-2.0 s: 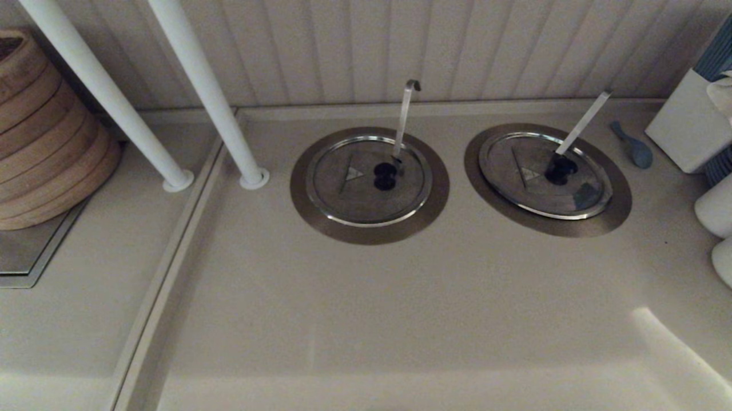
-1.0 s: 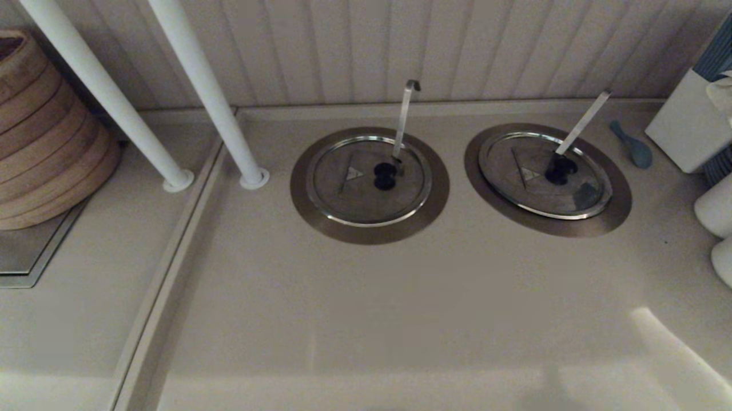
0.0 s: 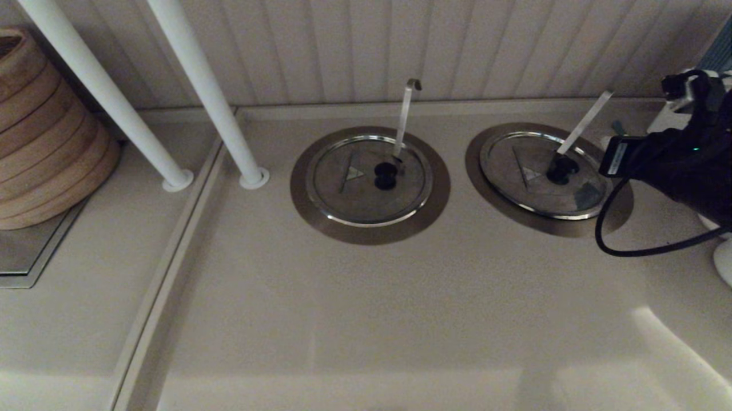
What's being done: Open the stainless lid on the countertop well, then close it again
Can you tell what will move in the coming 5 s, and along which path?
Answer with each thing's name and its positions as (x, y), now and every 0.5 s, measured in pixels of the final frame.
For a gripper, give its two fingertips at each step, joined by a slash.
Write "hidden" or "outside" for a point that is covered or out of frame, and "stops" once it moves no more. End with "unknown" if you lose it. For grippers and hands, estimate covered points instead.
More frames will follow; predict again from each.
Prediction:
robot's right gripper: (607, 142)/(608, 142) (576, 164)/(579, 164) (573, 149)/(610, 150) (557, 162)/(594, 166) (555, 156)/(590, 163) (552, 158)/(587, 166) (550, 159)/(584, 167) (550, 156)/(583, 165) stops

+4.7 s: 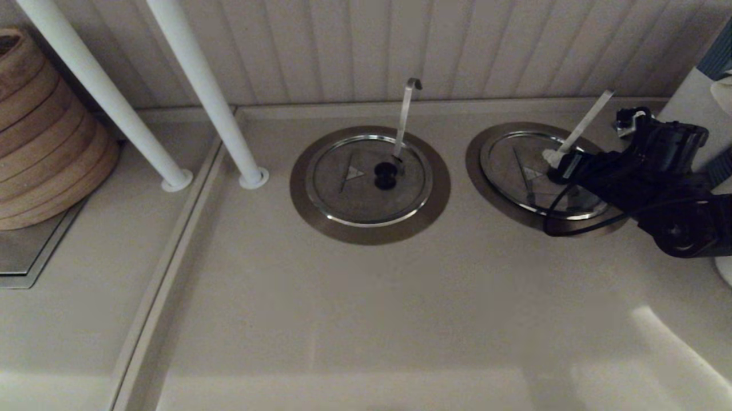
robot's right gripper: (548, 153)/(580, 163) (546, 154)/(579, 165) (542, 154)/(574, 165) (543, 149)/(574, 160) (542, 143)/(574, 155) (540, 136)/(572, 148) (526, 139)/(558, 150) (516, 142)/(548, 153) (508, 142)/(541, 153) (541, 133)/(579, 142) (548, 137)/(585, 146)

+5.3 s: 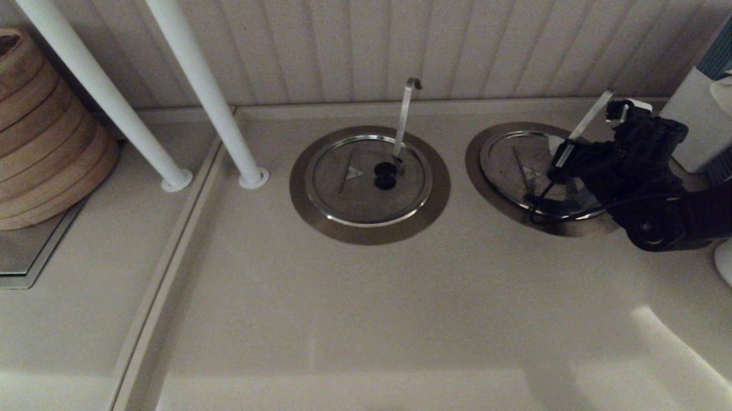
hinged stainless lid with black knob: (546, 175) (546, 175) (546, 175) (546, 173) (546, 171) (545, 169) (544, 166) (542, 163) (540, 163) (530, 161) (543, 173)
robot's right gripper: (554, 139)/(591, 148) (546, 149)/(582, 158) (538, 153)/(573, 162) (537, 151)/(572, 161) (539, 145)/(573, 156) (535, 139)/(570, 150) (531, 133)/(567, 145) (525, 129)/(560, 140) (515, 135)/(550, 146) (496, 139)/(530, 149) (474, 156)/(508, 165)

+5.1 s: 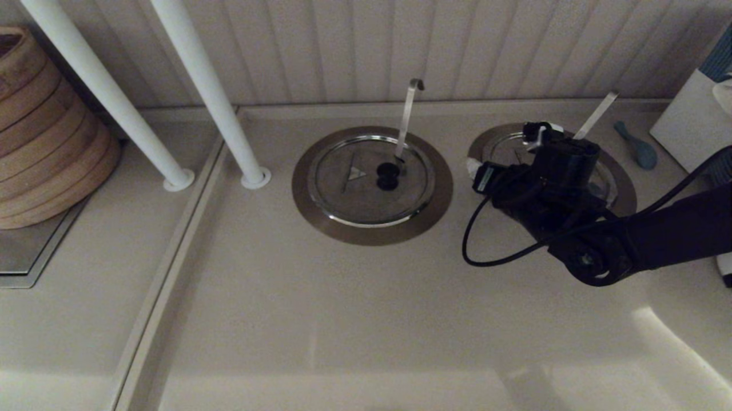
robot's right gripper: (471, 157)/(506, 166) (481, 148)/(517, 157) (527, 123)/(567, 127) (528, 137)/(566, 139) (539, 133)/(578, 135) (540, 147)/(578, 149) (540, 157)/(579, 159) (533, 156)/(571, 159) (532, 147)/(570, 150) (526, 140)/(565, 143) (523, 136)/(561, 139)

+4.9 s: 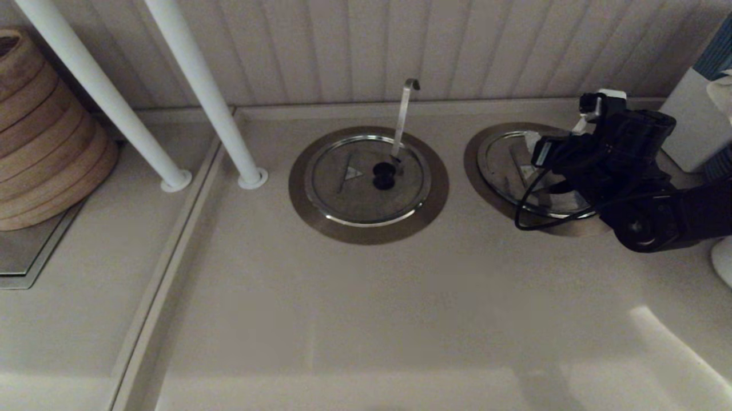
hinged stainless lid with black knob: (543, 166) (542, 165) (541, 164) (538, 164) (532, 162) (523, 162) (515, 166) (512, 169) stops
robot's right gripper: (523, 136)/(561, 139) (521, 139)/(559, 142) (513, 136)/(551, 139) (501, 137)/(539, 140) (492, 140)/(530, 142) (483, 143)/(521, 145) (471, 149)/(508, 151) (450, 156)/(489, 156) (447, 153)/(486, 154) (428, 157)/(469, 157) (507, 112)/(550, 116)

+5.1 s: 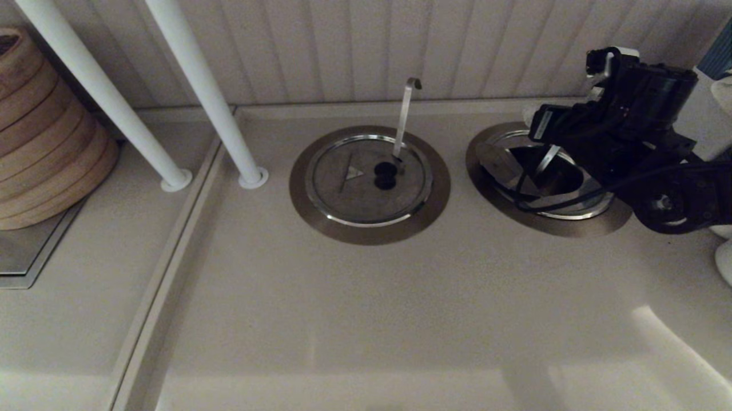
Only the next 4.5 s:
robot's right gripper: (525, 106)/(568, 112) (533, 111)/(572, 114) (549, 108)/(589, 112) (560, 105)/(602, 108) (559, 113)/(601, 116) (554, 124)/(591, 128) (554, 122)/(588, 130) (547, 121)/(580, 130) (557, 122)/(573, 127) (568, 118)/(569, 119)

